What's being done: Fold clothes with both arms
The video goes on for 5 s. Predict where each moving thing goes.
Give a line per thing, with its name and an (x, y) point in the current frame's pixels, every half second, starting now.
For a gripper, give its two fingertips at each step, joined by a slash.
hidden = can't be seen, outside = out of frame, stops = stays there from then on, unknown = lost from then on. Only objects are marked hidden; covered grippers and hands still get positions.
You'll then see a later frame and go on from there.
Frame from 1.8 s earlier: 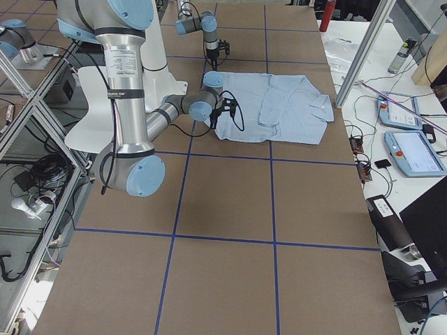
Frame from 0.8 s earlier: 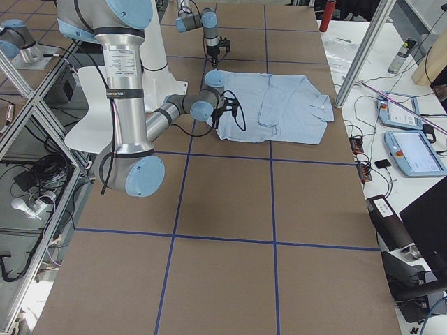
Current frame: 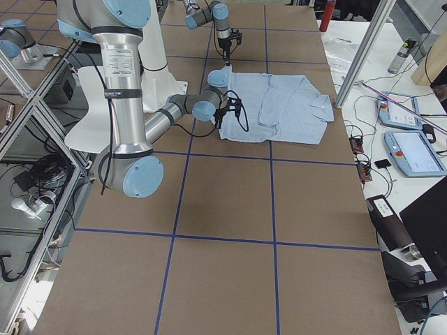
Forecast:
light blue shirt: (272, 107) (273, 107) (274, 106) (276, 105) (278, 105) (284, 105) (289, 106) (293, 106) stops
robot's left gripper: (228, 66)/(228, 66) (229, 65)/(229, 65) (227, 61)/(227, 61) (227, 56)/(227, 56) (241, 52)/(241, 52) (265, 53)/(265, 53) (283, 60)/(283, 60) (291, 60)/(291, 60) (295, 63)/(295, 63) stops
robot's right gripper: (219, 128)/(219, 128) (223, 128)/(223, 128) (223, 126)/(223, 126) (227, 124)/(227, 124) (246, 115)/(246, 115) (274, 111)/(274, 111) (296, 110)/(296, 110) (308, 117)/(308, 117) (310, 120)/(310, 120) (311, 119)/(311, 120) (312, 115)/(310, 125)

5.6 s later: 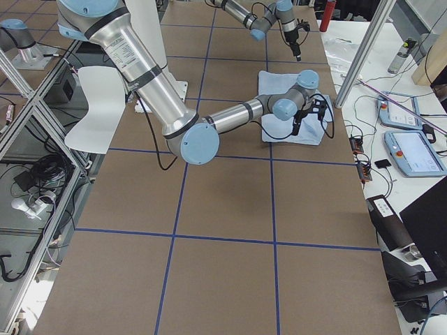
light blue shirt: (294, 108) (294, 108) (294, 108) (294, 108) (294, 108) (294, 108) (280, 114) (264, 122) (248, 127) (234, 128) (226, 128)
robot's left gripper: (295, 56)/(299, 61) (296, 56)/(299, 61) (296, 56)/(299, 60) (295, 56)/(299, 60) (295, 56)/(299, 60) (295, 56)/(299, 60) (295, 55)/(299, 60) (294, 53)/(298, 58) (293, 53)/(296, 57) (292, 53)/(295, 57) (278, 63)/(282, 66)
robot's right gripper: (296, 119)/(294, 134) (274, 125)/(272, 140) (270, 129)/(268, 143) (269, 134)/(268, 145) (269, 138)/(268, 143) (268, 139)/(268, 139) (257, 134)/(257, 134) (231, 132)/(231, 132) (191, 115)/(191, 115) (175, 108)/(176, 114) (209, 99)/(211, 116)

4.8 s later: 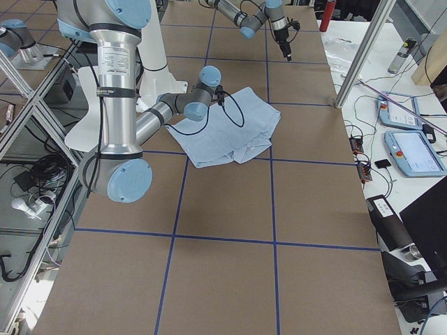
light blue shirt: (226, 128) (226, 128) (226, 128) (226, 128) (227, 128) (227, 128) (230, 127) (237, 124) (243, 121) (251, 117) (258, 113)
robot's left gripper: (286, 57)/(290, 61) (267, 71)/(272, 74) (255, 80)/(260, 84) (247, 86)/(253, 91) (246, 87)/(251, 93) (247, 89)/(250, 93) (248, 91)/(248, 91) (256, 87)/(256, 87) (279, 85)/(279, 85) (302, 78)/(302, 78) (309, 78)/(309, 78)
robot's right gripper: (191, 103)/(193, 116) (225, 100)/(227, 117) (235, 102)/(236, 119) (235, 103)/(237, 120) (236, 104)/(237, 122) (236, 104)/(238, 122) (237, 105)/(238, 122) (237, 105)/(239, 123) (238, 106)/(239, 124) (241, 105)/(242, 123) (242, 106)/(243, 124)

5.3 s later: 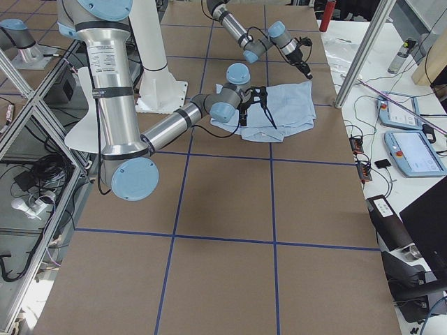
robot's left gripper: (310, 78)/(311, 78) (307, 74)/(312, 77) (288, 70)/(293, 74) (250, 67)/(255, 69) (224, 79)/(230, 82) (217, 83)/(224, 87) (217, 84)/(223, 88) (217, 86)/(222, 89) (217, 87)/(221, 90) stops

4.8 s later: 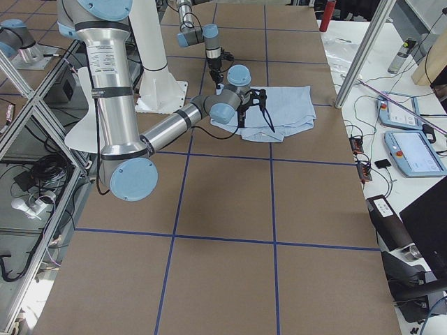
robot's right gripper: (243, 109)/(242, 126) (239, 110)/(236, 126) (231, 105)/(225, 118) (228, 106)/(221, 118) (225, 112)/(219, 123) (223, 115)/(216, 125) (222, 117)/(216, 127) (221, 119)/(216, 126) (220, 120)/(217, 124) (220, 119)/(218, 122) (221, 117)/(221, 117)

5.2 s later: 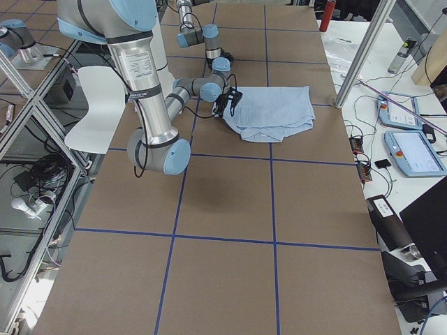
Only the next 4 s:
light blue shirt: (264, 111) (263, 110) (250, 108) (236, 105) (236, 104) (241, 104) (245, 101) (248, 101) (249, 102)
robot's left gripper: (218, 90)/(219, 90) (218, 86)/(218, 86) (207, 76)/(207, 76) (188, 62)/(188, 62) (197, 59)/(197, 59) (226, 64)/(226, 64) (249, 71)/(249, 71) (257, 70)/(258, 70) (259, 72)/(259, 72)
robot's right gripper: (221, 116)/(221, 116) (218, 108)/(218, 108) (211, 99)/(211, 99) (196, 91)/(195, 92) (207, 94)/(207, 94) (236, 96)/(236, 96) (258, 101)/(258, 101) (265, 100)/(265, 100) (270, 103)/(270, 103)

